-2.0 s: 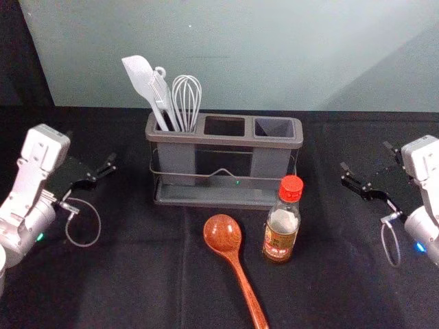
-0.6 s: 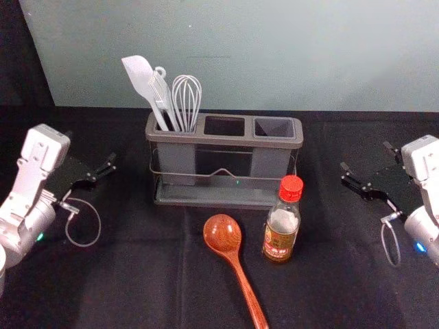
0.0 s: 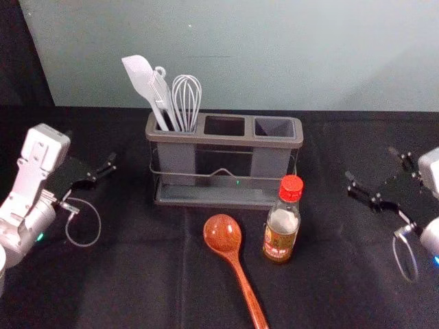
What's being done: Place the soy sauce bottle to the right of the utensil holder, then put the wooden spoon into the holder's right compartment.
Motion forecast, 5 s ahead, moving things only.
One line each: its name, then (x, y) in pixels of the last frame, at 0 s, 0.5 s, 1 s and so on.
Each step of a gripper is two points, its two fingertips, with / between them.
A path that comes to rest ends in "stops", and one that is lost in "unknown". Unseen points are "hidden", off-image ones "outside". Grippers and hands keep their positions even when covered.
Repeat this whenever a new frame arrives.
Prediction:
soy sauce bottle with red cap: (283, 221) (283, 221) (283, 221) (283, 221) (283, 221) (291, 218) (310, 211) (330, 204) (333, 191) (330, 176) (325, 168)
robot's right gripper: (348, 177)/(388, 154) (339, 192)/(374, 164) (319, 205)/(346, 170) (285, 205)/(313, 170) (268, 202)/(296, 168) (269, 197)/(288, 174) (278, 196)/(288, 182) (321, 177)/(333, 165) (331, 159)/(344, 149) (324, 145)/(337, 136) (322, 134)/(335, 126)

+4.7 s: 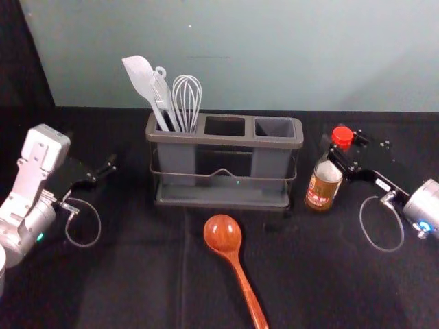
soy sauce bottle with red cap: (328, 170) (323, 166) (319, 162) (316, 164) stops
robot's right gripper: (324, 140)/(336, 131) (319, 133)/(331, 125) (315, 132)/(327, 124) (326, 112)/(354, 94) (307, 129)/(342, 98) (255, 190)/(286, 154) (235, 226)/(265, 194) (233, 229)/(262, 197) (233, 231)/(263, 199) (221, 246)/(254, 216) (217, 254)/(251, 226)

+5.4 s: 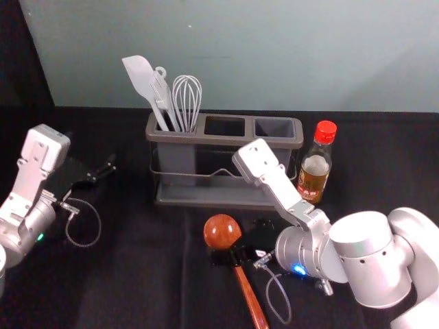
wooden spoon: (236, 266) (235, 266) (235, 266) (235, 266) (235, 266) (235, 266) (235, 266) (238, 262) (243, 253) (256, 222) (276, 173)
robot's right gripper: (211, 254)/(245, 228) (205, 252)/(239, 225) (203, 250)/(236, 224) (204, 250)/(237, 224) (202, 249)/(234, 222) (198, 247)/(231, 221) (200, 247)/(232, 220) (201, 246)/(229, 223) (208, 234)/(236, 211) (219, 197)/(250, 171) (245, 139)/(287, 111)

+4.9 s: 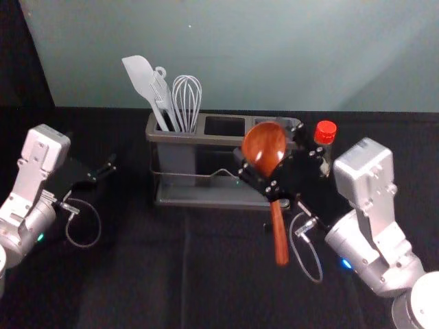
wooden spoon: (271, 184) (285, 151) (289, 145) (292, 137) (292, 98) (289, 68) (285, 56) (279, 47) (271, 55) (268, 80) (267, 106)
robot's right gripper: (237, 155)/(275, 126) (256, 115)/(300, 87) (258, 112)/(302, 84) (265, 107)/(310, 81) (261, 58)/(303, 30) (259, 33)/(299, 2) (257, 22)/outside (249, 12)/outside (245, 15)/outside (241, 44)/(279, 21) (242, 71)/(279, 49)

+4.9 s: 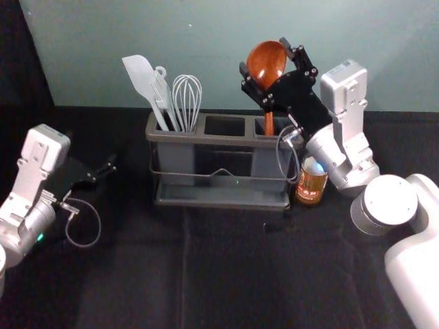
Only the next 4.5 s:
wooden spoon: (268, 102) (263, 119) (261, 125) stops
robot's right gripper: (242, 68)/(278, 45) (242, 76)/(283, 52) (252, 49)/(300, 24) (282, 56)/(335, 31) (302, 113)/(352, 88) (362, 101)/(416, 84) (353, 144)/(398, 128) (348, 164)/(391, 150) stops

